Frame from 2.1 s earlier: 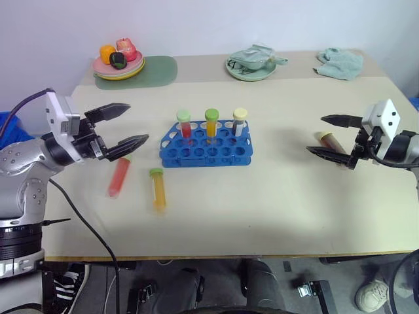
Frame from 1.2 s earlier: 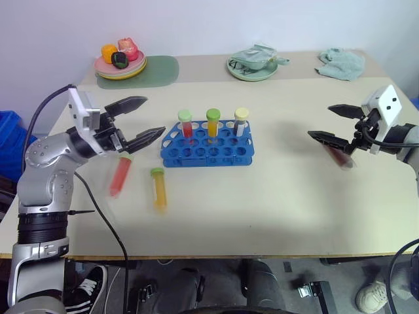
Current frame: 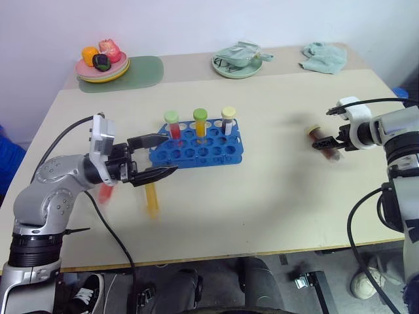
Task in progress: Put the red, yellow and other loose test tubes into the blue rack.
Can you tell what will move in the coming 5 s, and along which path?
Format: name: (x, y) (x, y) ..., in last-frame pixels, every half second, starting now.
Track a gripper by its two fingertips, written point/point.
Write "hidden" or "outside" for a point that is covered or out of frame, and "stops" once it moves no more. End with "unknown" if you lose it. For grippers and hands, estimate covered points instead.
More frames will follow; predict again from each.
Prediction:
brown test tube with cream cap: (324, 143) (323, 143) (309, 129) (286, 106) (259, 102) (228, 126) (225, 128) (224, 128) (220, 130) (226, 143) (227, 143)
red test tube with pale green cap: (109, 183) (106, 184) (107, 184) (106, 184) (106, 184) (104, 185) (100, 188) (100, 188) (100, 188) (101, 187) (105, 184)
left gripper: (169, 137)/(178, 167) (163, 143)/(172, 174) (160, 141)/(170, 172) (157, 136)/(169, 165) (154, 134)/(166, 163) (153, 141)/(166, 169) (146, 147)/(158, 176) (147, 142)/(160, 171) (150, 135)/(165, 164) (149, 135)/(164, 164) (146, 140)/(163, 166)
right gripper: (336, 132)/(312, 145) (330, 134)/(305, 147) (314, 122)/(292, 133) (290, 101)/(273, 108) (263, 97)/(248, 102) (234, 121)/(219, 125) (231, 121)/(217, 126) (230, 124)/(216, 128) (226, 129)/(211, 133) (246, 123)/(219, 141) (282, 116)/(265, 145)

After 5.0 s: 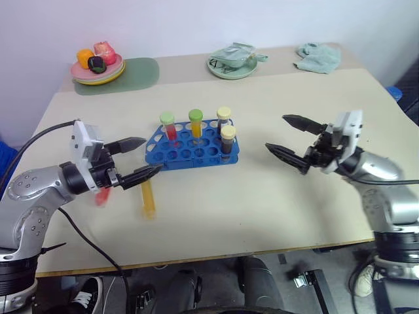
brown test tube with cream cap: (227, 143) (229, 143) (232, 143) (232, 143) (232, 143) (232, 143) (232, 143) (233, 143) stops
yellow test tube with green cap: (147, 196) (149, 194) (150, 192) (151, 192) (151, 192) (151, 192) (142, 182) (138, 147) (162, 113) (194, 124) (211, 125)
red test tube with pale green cap: (105, 184) (107, 183) (110, 181) hidden hidden hidden (110, 181) hidden (114, 178) stops
left gripper: (146, 140)/(163, 166) (130, 151)/(155, 168) (120, 163)/(148, 178) (124, 182)/(156, 189) (133, 187)/(160, 189) (140, 190)/(158, 190) (135, 181)/(148, 180) (130, 143)/(145, 145) (156, 107)/(170, 114) (188, 118)/(202, 125) (205, 120)/(219, 126)
right gripper: (282, 116)/(265, 145) (274, 146)/(281, 188) (268, 145)/(274, 185) (267, 143)/(272, 182) (265, 142)/(269, 180) (264, 139)/(267, 177) (265, 136)/(266, 174) (266, 133)/(266, 171) (271, 129)/(267, 165) (276, 129)/(271, 165) (277, 128)/(271, 164)

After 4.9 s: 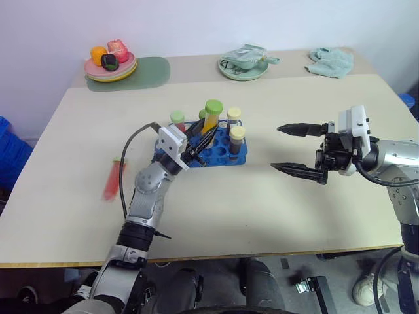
yellow test tube with green cap: (211, 124) (211, 133) (210, 137) (208, 142) (206, 146) stops
red test tube with pale green cap: (115, 178) (115, 178) (115, 178) (115, 178) (114, 179) (111, 180) (108, 182) (107, 182) (106, 174) (110, 133) (154, 112)
left gripper: (205, 118)/(219, 124) (206, 128)/(219, 133) (191, 126)/(209, 137) (173, 123)/(196, 139) (145, 122)/(172, 141) (109, 148)/(138, 161) (92, 163)/(122, 172) (98, 166)/(124, 176) (100, 169)/(115, 172) (104, 132)/(119, 133) (147, 110)/(164, 116)
right gripper: (277, 128)/(271, 164) (278, 128)/(272, 164) (277, 127)/(271, 162) (276, 126)/(270, 161) (274, 125)/(269, 160) (273, 126)/(269, 162) (272, 128)/(268, 164) (272, 129)/(268, 165) (273, 128)/(268, 164) (274, 126)/(268, 161) (276, 120)/(269, 156)

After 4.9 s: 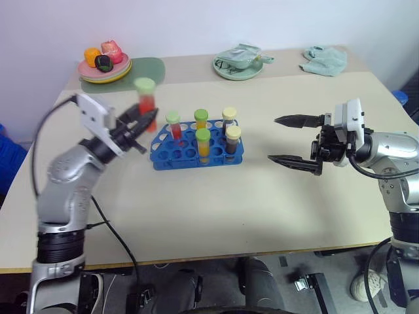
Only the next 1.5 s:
red test tube with pale green cap: (147, 105) (174, 135) (180, 139) (177, 141)
left gripper: (141, 103)/(158, 109) (168, 130)/(183, 138) (174, 135)/(188, 142) (171, 138)/(186, 143)
right gripper: (274, 120)/(268, 156) (282, 118)/(274, 154) (284, 117)/(275, 153) (285, 115)/(276, 152)

